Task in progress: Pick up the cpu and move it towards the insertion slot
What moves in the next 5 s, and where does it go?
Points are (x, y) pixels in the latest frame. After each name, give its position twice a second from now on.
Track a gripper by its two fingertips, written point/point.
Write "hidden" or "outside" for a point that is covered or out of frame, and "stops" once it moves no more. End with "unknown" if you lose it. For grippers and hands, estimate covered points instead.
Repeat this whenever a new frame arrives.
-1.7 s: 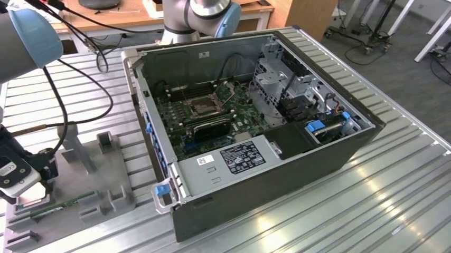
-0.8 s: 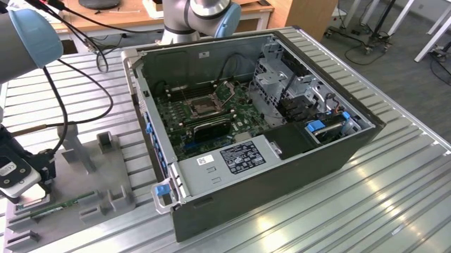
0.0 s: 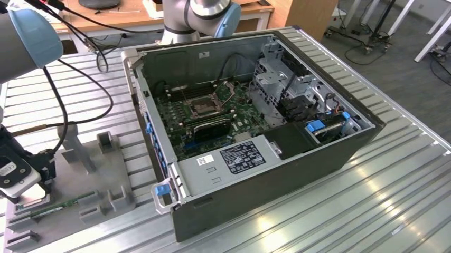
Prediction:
silver square CPU: (32, 193) (30, 191) (29, 190) (27, 189) (25, 188) (25, 187) (24, 186) (23, 185) stops
gripper: (82, 216)/(58, 225) (82, 215)/(57, 225) (81, 214)/(56, 223) (80, 213)/(55, 222) (78, 211)/(53, 221) (78, 210)/(52, 220) stops

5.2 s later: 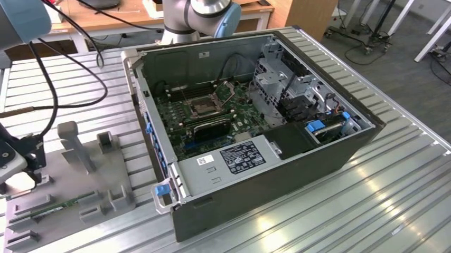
silver square CPU: (20, 183) (18, 181) (16, 180) (15, 179) (13, 178) (13, 177) (13, 176) (12, 175) (10, 174) (8, 172) (7, 170)
gripper: (76, 207)/(50, 217) (75, 206)/(48, 216) (73, 205)/(47, 214) (72, 203)/(45, 213) (72, 203)/(45, 213) (72, 203)/(45, 212) (71, 202)/(44, 212) (71, 201)/(43, 211) (70, 200)/(42, 210) stops

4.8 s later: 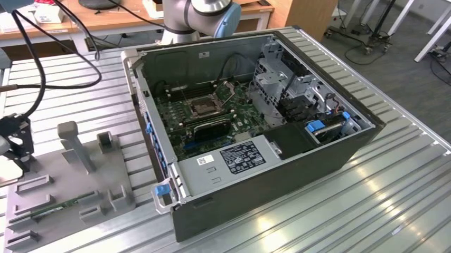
silver square CPU: (7, 171) (6, 169) (6, 169) (5, 168) (5, 167) (4, 166) (4, 166) stops

